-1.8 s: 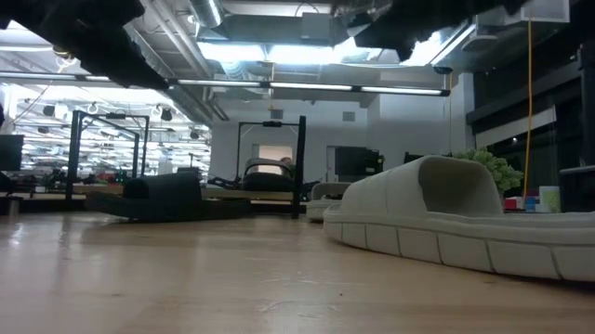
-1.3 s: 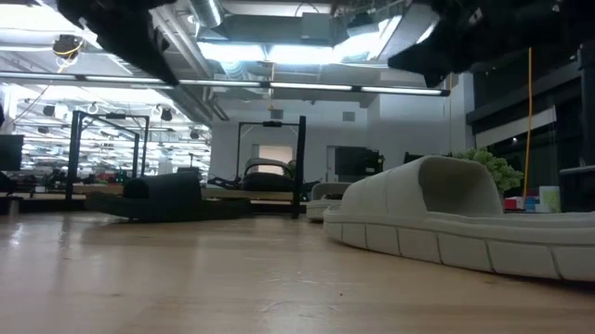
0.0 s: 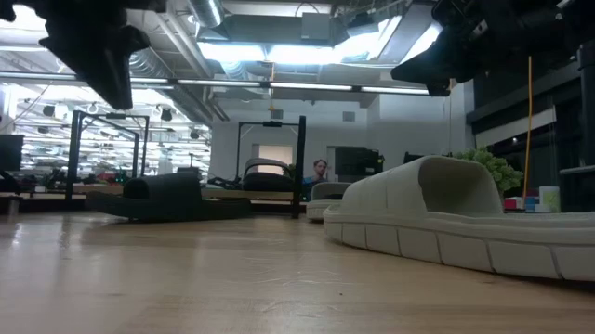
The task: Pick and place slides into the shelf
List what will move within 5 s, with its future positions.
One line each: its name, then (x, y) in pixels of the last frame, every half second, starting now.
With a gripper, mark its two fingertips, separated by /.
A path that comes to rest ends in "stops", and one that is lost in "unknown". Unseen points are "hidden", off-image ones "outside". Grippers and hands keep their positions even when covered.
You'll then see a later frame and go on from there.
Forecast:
black slide sandal: (167, 199) (167, 199) (167, 199) (167, 199) (167, 200) (165, 200) (159, 196) (140, 180) (132, 154) (150, 127) (169, 109)
robot's left gripper: (129, 110)/(123, 110) (119, 139)/(100, 145) (101, 180)/(75, 192) (112, 193)/(89, 207) (98, 212)/(84, 221) (96, 214)/(95, 215) (96, 205)/(95, 206) (71, 171)/(70, 171) (75, 99)/(74, 99) (100, 85)/(100, 85) (145, 96)/(145, 96)
robot's right gripper: (393, 73)/(392, 75) (393, 73)/(392, 75) (393, 74)/(392, 76) (393, 75)/(392, 77) (396, 82)/(395, 83) (396, 81)/(395, 83) (395, 81)/(394, 82) (396, 82)/(395, 84) (399, 90)/(398, 91) stops

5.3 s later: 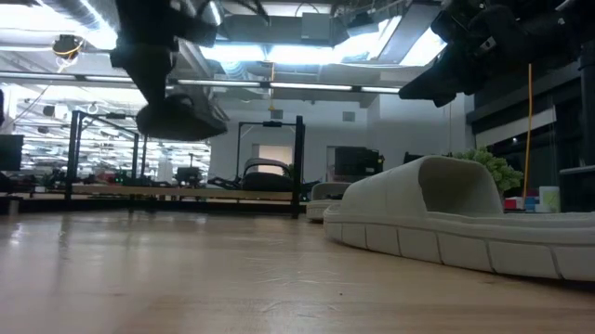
black slide sandal: (181, 118) (196, 153) (208, 157) (208, 161) (211, 167) (217, 171) (220, 171) stops
robot's left gripper: (159, 112)/(159, 113) (183, 144)/(183, 145) (202, 149)/(202, 149) (208, 151)/(208, 151) (208, 157)/(208, 157) (213, 171)/(213, 171) (219, 173)/(219, 173) (219, 171)/(220, 173) (217, 168)/(218, 173) stops
robot's right gripper: (401, 94)/(400, 95) (402, 95)/(401, 97) (404, 100)/(402, 101) (405, 102)/(404, 104) (405, 103)/(404, 104) (404, 115)/(402, 116) (395, 116)/(394, 117) stops

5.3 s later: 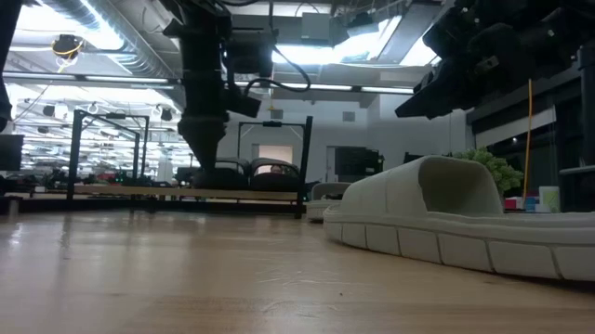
robot's left gripper: (211, 167)/(209, 173) (218, 140)/(216, 145) (213, 112)/(213, 112) (193, 138)/(193, 138) (186, 154)/(186, 154) (194, 172)/(194, 172) (197, 172)/(197, 172) (202, 179)/(202, 179) (212, 179)/(212, 179) (215, 188)/(215, 188) (222, 184)/(222, 184)

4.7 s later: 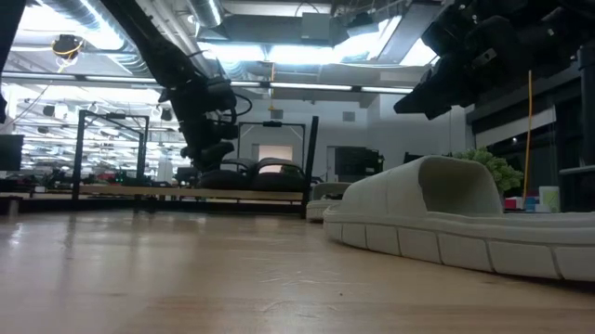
robot's left gripper: (219, 186)/(219, 186) (220, 185)/(220, 185) (217, 161)/(217, 161) (217, 86)/(217, 86) (208, 64)/(208, 64) (187, 51)/(187, 51) (151, 59)/(151, 59) (145, 59)/(145, 59) (139, 58)/(139, 58) (147, 63)/(147, 63) (163, 74)/(157, 71)
robot's right gripper: (397, 108)/(395, 109) (397, 108)/(395, 109) (397, 108)/(395, 109) (392, 99)/(391, 101) (393, 99)/(391, 101) (392, 100)/(391, 101) (401, 89)/(401, 90) (404, 27)/(404, 28) (361, 71)/(359, 72) (342, 95)/(342, 98) (351, 112)/(350, 116)

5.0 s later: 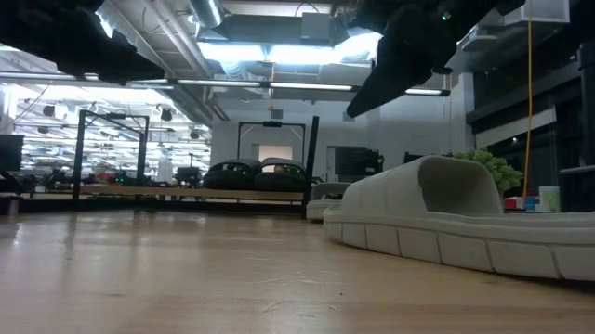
white slide sandal: (346, 204) (346, 204) (346, 204) (346, 204) (346, 204) (347, 204) (348, 204) (351, 203) (365, 188) (374, 148) (360, 94)
robot's left gripper: (163, 74)/(157, 71) (173, 80)/(162, 76) (172, 83)/(161, 79) (172, 83)/(161, 79) (172, 83)/(161, 79) (172, 82)/(161, 79) (172, 82)/(162, 80) (172, 82)/(162, 80) (172, 82)/(162, 80) (173, 81)/(163, 78) (183, 43)/(173, 38)
robot's right gripper: (351, 112)/(350, 116) (348, 138)/(349, 140) (355, 206)/(354, 198) (347, 177)/(347, 168) (352, 180)/(354, 172) (354, 185)/(355, 180) (355, 191)/(357, 184) (358, 189)/(359, 188) (366, 179)/(366, 178) (380, 135)/(380, 135) (372, 80)/(372, 80)

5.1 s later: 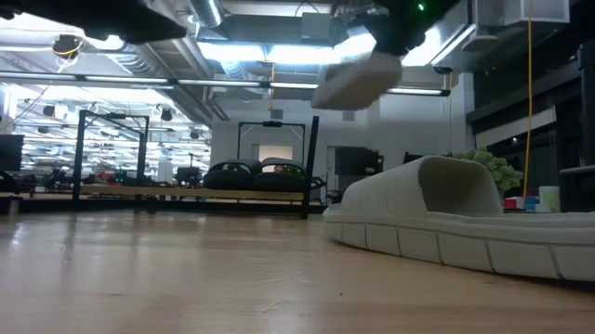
white slide sandal: (356, 83) (310, 78) (290, 83) (279, 86) (276, 81) (272, 78) (273, 79) (273, 80) (271, 78) (247, 70) (225, 74)
robot's left gripper: (185, 34)/(175, 29) (208, 35)/(203, 40) (225, 26)/(222, 34) (243, 37)/(242, 48) (258, 34)/(257, 43) (266, 52)/(266, 62) (271, 61)/(272, 73) (271, 65)/(271, 71) (266, 62)/(266, 66) (248, 53)/(249, 57) (227, 47)/(227, 50)
robot's right gripper: (364, 70)/(364, 70) (322, 64)/(322, 64) (299, 77)/(299, 77) (293, 70)/(293, 70) (290, 67)/(290, 67) (288, 65)/(288, 65) (288, 66)/(288, 66) (288, 66)/(288, 66) (288, 66)/(288, 66) (281, 63)/(287, 60) (302, 45)/(305, 44)

